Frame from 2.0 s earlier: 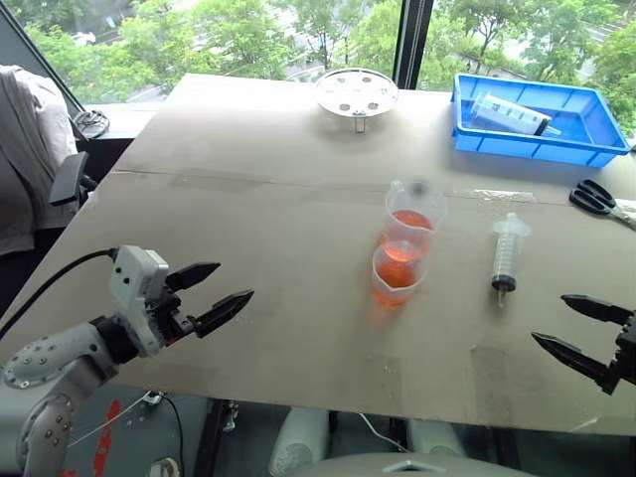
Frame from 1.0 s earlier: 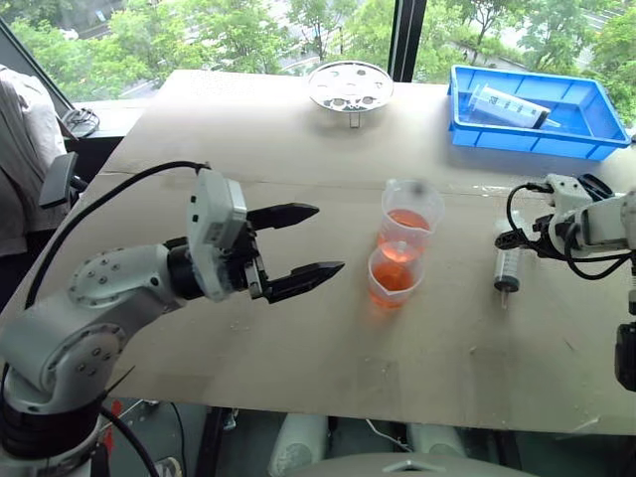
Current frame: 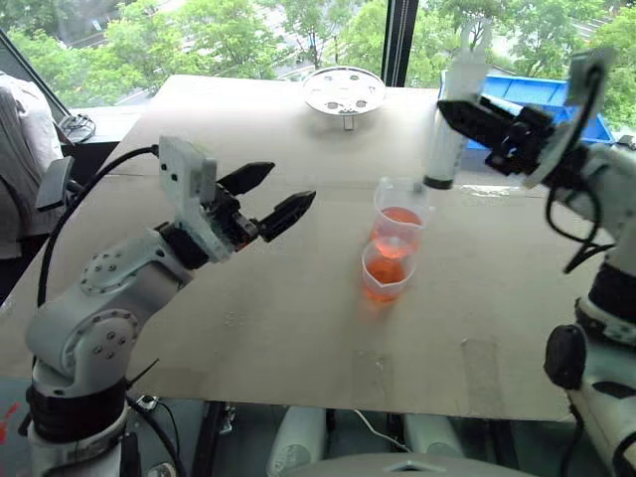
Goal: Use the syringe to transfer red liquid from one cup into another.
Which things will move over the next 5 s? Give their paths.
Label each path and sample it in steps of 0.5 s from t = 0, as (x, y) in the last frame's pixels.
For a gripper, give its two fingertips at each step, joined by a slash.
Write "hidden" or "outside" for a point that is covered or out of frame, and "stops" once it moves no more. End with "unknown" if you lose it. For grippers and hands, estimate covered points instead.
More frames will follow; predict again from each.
large clear plastic syringe: (454, 114) (411, 157) (392, 172) (392, 180) (395, 179) (392, 176) (396, 177) (396, 177) (389, 180) stops
left gripper: (275, 164)/(316, 192) (285, 113)/(328, 141) (331, 102)/(369, 134) (352, 106)/(386, 139) (358, 105)/(391, 138) (361, 96)/(395, 126) (373, 101)/(403, 133) (372, 100)/(401, 133) (391, 111)/(399, 129) (397, 121)/(399, 129) (398, 121)/(400, 129)
right gripper: (437, 103)/(470, 96) (394, 149)/(423, 139) (374, 166)/(403, 156) (374, 175)/(402, 164) (377, 175)/(405, 164) (373, 172)/(402, 162) (378, 171)/(406, 161) (377, 172)/(405, 162) (371, 175)/(400, 165) stops

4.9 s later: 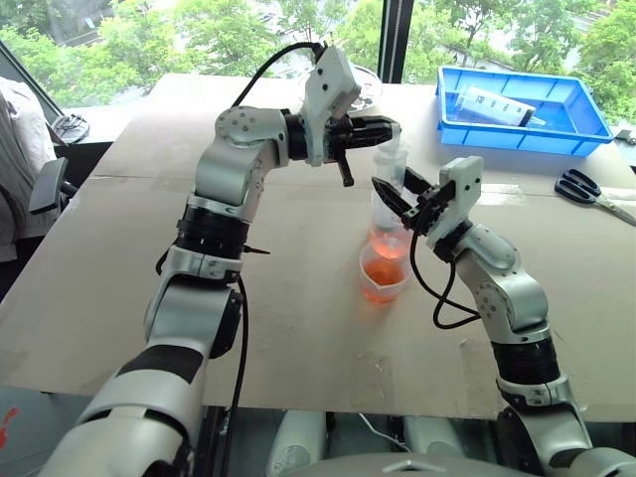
large clear plastic syringe: (390, 182) (393, 177) (393, 175) (393, 173) (400, 140) (430, 98) (407, 166) (396, 197) (395, 201) (395, 201) (381, 221)
left gripper: (397, 122)/(399, 130) (400, 115)/(402, 123) (400, 110)/(402, 118) (399, 106)/(401, 115) (372, 69)/(392, 95) (351, 53)/(378, 77) (352, 72)/(378, 101) (367, 89)/(391, 128) (375, 102)/(397, 145) (404, 124)/(409, 140) (397, 159)/(399, 167)
right gripper: (372, 178)/(400, 166) (375, 176)/(404, 164) (375, 176)/(404, 164) (375, 176)/(404, 164) (378, 141)/(409, 132) (405, 95)/(444, 87) (384, 173)/(419, 159) (373, 204)/(406, 188) (373, 207)/(405, 191) (373, 207)/(405, 191) (360, 222)/(392, 205)

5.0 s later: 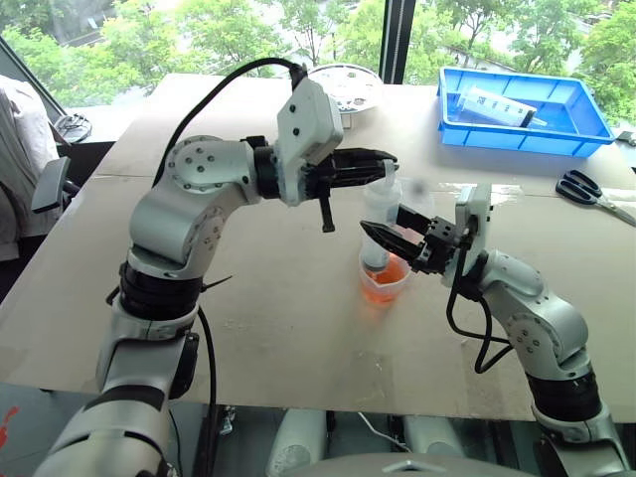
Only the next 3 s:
large clear plastic syringe: (381, 221) (380, 219) (427, 155) (481, 215) (488, 259) (482, 273) (476, 271)
left gripper: (397, 159)/(399, 167) (395, 155)/(396, 164) (375, 92)/(404, 127) (326, 177)/(354, 206) (298, 227)/(326, 260) (282, 247)/(311, 285) (246, 266)/(273, 305)
right gripper: (360, 222)/(392, 205) (359, 218)/(391, 200) (405, 150)/(442, 140) (460, 203)/(494, 195) (467, 247)/(493, 240) (487, 281)/(515, 259) (548, 330)/(566, 283)

